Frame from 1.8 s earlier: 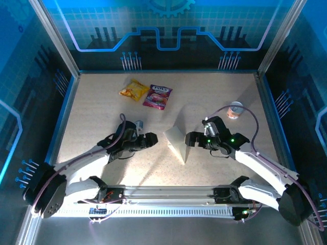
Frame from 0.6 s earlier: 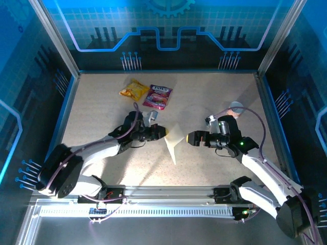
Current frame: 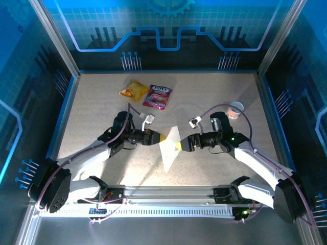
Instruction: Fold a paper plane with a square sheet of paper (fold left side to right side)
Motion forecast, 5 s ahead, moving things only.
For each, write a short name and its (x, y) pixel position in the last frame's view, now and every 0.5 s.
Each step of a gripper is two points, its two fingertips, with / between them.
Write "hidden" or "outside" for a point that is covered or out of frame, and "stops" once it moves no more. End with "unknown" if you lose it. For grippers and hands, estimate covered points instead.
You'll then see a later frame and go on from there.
white folded paper: (170, 147) (170, 148) (171, 150) (171, 151) (171, 152) (171, 153) (171, 153) (171, 153) (172, 153) stops
robot's left gripper: (165, 138)/(165, 138) (165, 140)/(165, 140) (164, 140)/(165, 140) (158, 141)/(162, 141) (148, 146)/(155, 147) (165, 162)/(173, 167) (169, 161)/(177, 166) (168, 161)/(176, 166) (168, 161)/(174, 166) (169, 163)/(172, 165) (171, 161)/(172, 162)
robot's right gripper: (177, 145)/(183, 142) (175, 145)/(178, 142) (173, 139)/(176, 137) (174, 138)/(174, 138) (178, 144)/(178, 144) (177, 143)/(178, 143) (178, 143)/(178, 143) (178, 143)/(178, 143) (178, 143)/(178, 144) (178, 144)/(179, 144) (186, 137)/(191, 140)

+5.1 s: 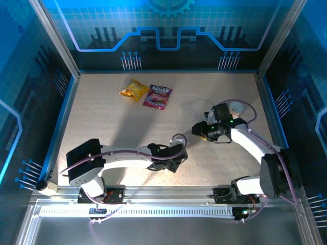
robot's left gripper: (173, 161)/(173, 161) (181, 159)/(181, 159) (182, 157)/(182, 157) (181, 155)/(181, 155) (181, 155)/(181, 155) (181, 156)/(181, 156) (180, 157)/(181, 156) (175, 155)/(179, 153) (177, 154)/(179, 153) stops
robot's right gripper: (192, 133)/(199, 136) (194, 145)/(203, 149) (186, 144)/(194, 147) (181, 145)/(188, 148) (179, 144)/(185, 146) stops

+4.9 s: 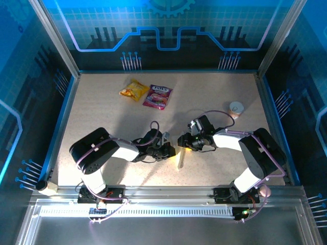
robot's left gripper: (176, 154)/(176, 154) (177, 155)/(177, 155) (177, 155)/(177, 155) (177, 155)/(177, 155) (177, 155)/(177, 155) (177, 155)/(177, 155) (173, 155)/(176, 154) (173, 154)/(174, 154) (178, 158)/(179, 158) (180, 160)/(180, 160) (180, 161)/(181, 161)
robot's right gripper: (178, 145)/(184, 147) (178, 145)/(184, 147) (179, 147)/(185, 149) (181, 145)/(186, 147) (178, 143)/(181, 144) (179, 146)/(182, 147) (180, 148)/(180, 148) (179, 149)/(179, 149) stops

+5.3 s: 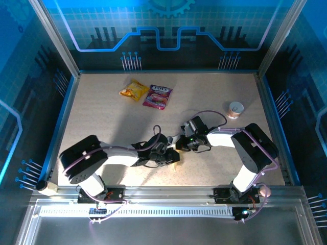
robot's left gripper: (178, 160)/(180, 159) (173, 166)/(175, 165) (173, 167)/(174, 167) (173, 166)/(175, 166) (174, 168)/(174, 167) (176, 168)/(176, 168) (178, 168)/(178, 168) (175, 166)/(177, 165) (170, 168)/(174, 167) (172, 162)/(173, 162) (174, 164)/(175, 164)

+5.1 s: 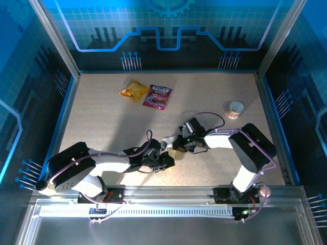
white folded paper: (170, 150) (170, 150) (170, 150) (170, 150) (168, 151) (166, 152) (166, 152) (166, 152) (167, 150) (169, 144) (170, 141)
robot's left gripper: (175, 165)/(175, 164) (175, 168)/(175, 167) (176, 169)/(176, 169) (177, 169)/(177, 169) (173, 172)/(174, 172) (172, 173)/(172, 173) (172, 173)/(172, 173) (171, 173)/(172, 173) (171, 172)/(171, 171) (171, 172)/(171, 171) (164, 165)/(164, 165)
robot's right gripper: (174, 149)/(174, 149) (174, 149)/(174, 150) (173, 149)/(174, 150) (173, 149)/(173, 149) (178, 147)/(178, 147) (173, 156)/(173, 156) (168, 157)/(168, 157) (169, 155)/(169, 155) (170, 149)/(171, 149) (174, 137)/(175, 137) (174, 139)/(174, 139)

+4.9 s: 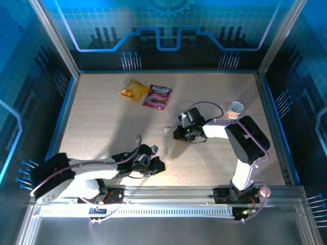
white folded paper: (171, 140) (169, 143) (169, 146) (169, 146) (169, 147) (170, 147) stops
robot's left gripper: (165, 169)/(166, 169) (167, 159)/(167, 158) (170, 159)/(170, 159) (170, 161)/(170, 161) (172, 163)/(172, 163) (172, 163)/(172, 163) (172, 164)/(173, 164) (172, 165)/(173, 164) (172, 164)/(172, 164) (174, 158)/(174, 158) (173, 159)/(173, 159)
robot's right gripper: (174, 138)/(174, 138) (172, 141)/(172, 141) (172, 142)/(172, 142) (172, 142)/(172, 142) (174, 138)/(174, 138) (174, 135)/(175, 135) (180, 132)/(180, 132) (174, 143)/(174, 143) (172, 148)/(172, 148) stops

